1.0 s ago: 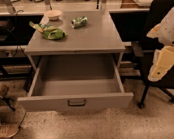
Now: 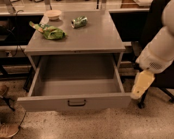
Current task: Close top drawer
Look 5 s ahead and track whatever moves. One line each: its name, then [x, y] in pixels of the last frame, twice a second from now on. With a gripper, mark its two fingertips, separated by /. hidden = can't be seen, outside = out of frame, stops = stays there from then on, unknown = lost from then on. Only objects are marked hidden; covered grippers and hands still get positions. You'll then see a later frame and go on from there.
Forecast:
grey top drawer: [77, 82] [77, 82] [77, 82] [77, 82] [77, 82] [77, 82] [77, 78] [77, 78] [77, 75] [77, 71] [77, 67]
robot gripper with yellow fingers: [135, 98]/[133, 94] [125, 108]/[124, 105] [125, 112]/[124, 109] [124, 116]/[124, 114] [125, 121]/[124, 118] [117, 116]/[116, 113] [104, 106]/[103, 104] [103, 102]/[102, 99] [100, 96]/[99, 93] [98, 89]/[97, 87] [95, 83]/[94, 81]

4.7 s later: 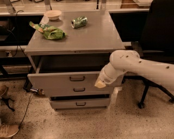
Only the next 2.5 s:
grey top drawer: [77, 69] [77, 67] [77, 66] [77, 65] stops
robot gripper with yellow fingers: [97, 86]/[96, 84] [94, 82]/[93, 80] [94, 80]/[92, 78] [94, 77]/[93, 75] [96, 76]/[95, 74] [99, 76]/[98, 74]

